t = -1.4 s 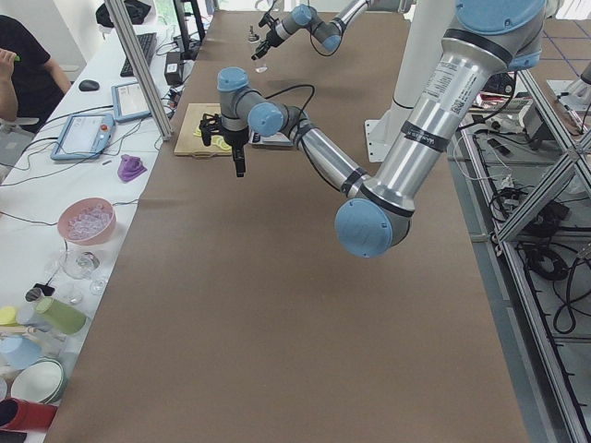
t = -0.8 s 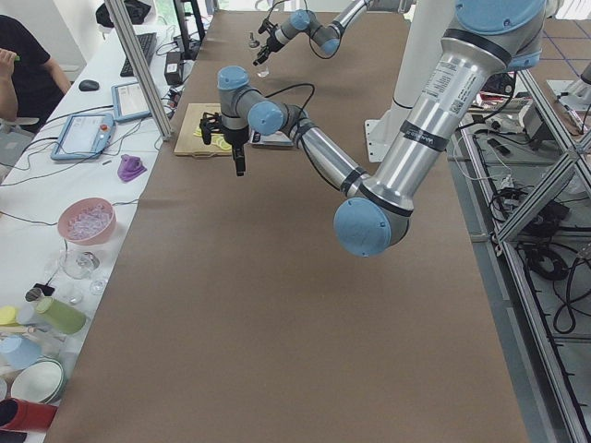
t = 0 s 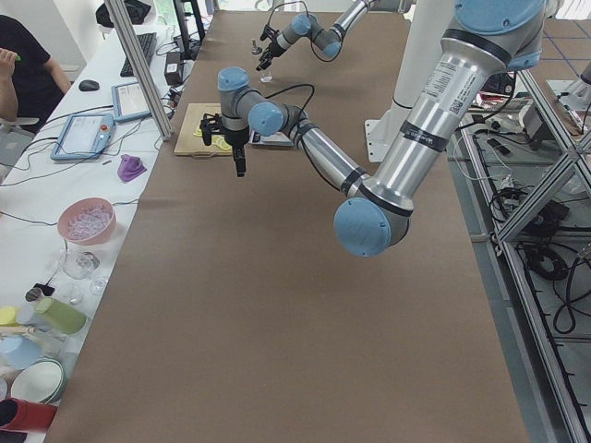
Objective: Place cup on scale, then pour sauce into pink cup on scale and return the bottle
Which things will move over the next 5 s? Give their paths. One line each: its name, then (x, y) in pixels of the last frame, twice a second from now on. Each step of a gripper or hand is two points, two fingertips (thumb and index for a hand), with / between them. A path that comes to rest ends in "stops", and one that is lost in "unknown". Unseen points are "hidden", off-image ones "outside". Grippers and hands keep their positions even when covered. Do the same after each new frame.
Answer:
human hand: (18, 56)/(15, 54) (18, 56)/(15, 54) (18, 56)/(15, 54) (18, 56)/(16, 54) (19, 57)/(17, 54) (23, 60)/(20, 58) (25, 64)/(22, 61) stops
robot's left gripper: (241, 176)/(238, 157) (241, 177)/(238, 158) (241, 177)/(238, 158) (241, 177)/(238, 158) (241, 177)/(238, 158) (241, 176)/(238, 157) (235, 175)/(234, 156) (207, 210)/(215, 189) (213, 292)/(219, 261) (241, 321)/(243, 287) (241, 332)/(245, 297)
robot's right gripper: (258, 68)/(261, 60) (259, 68)/(262, 58) (260, 67)/(263, 56) (269, 62)/(272, 52) (283, 56)/(285, 47) (287, 33)/(290, 26) (285, 15)/(284, 6) (286, 10)/(283, 1) (292, 10)/(291, 2) (298, 9)/(298, 3) (297, 8)/(297, 2)

